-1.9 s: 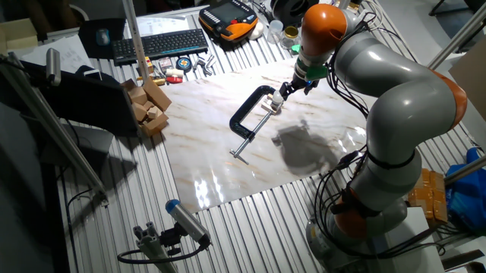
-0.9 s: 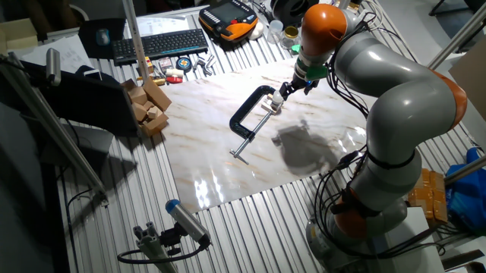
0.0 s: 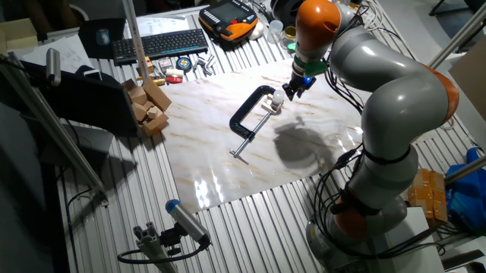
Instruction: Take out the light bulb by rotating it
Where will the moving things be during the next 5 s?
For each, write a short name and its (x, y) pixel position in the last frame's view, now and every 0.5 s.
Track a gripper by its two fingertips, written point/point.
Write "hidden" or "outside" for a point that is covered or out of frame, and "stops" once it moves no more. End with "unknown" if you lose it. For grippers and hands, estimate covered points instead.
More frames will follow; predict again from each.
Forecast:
gripper: (289, 99)/(297, 97) (293, 98)/(294, 98) (292, 98)/(292, 98) (288, 99)/(288, 99) (286, 98)/(286, 98) (282, 98)/(282, 98) (282, 97)/(282, 97) stops

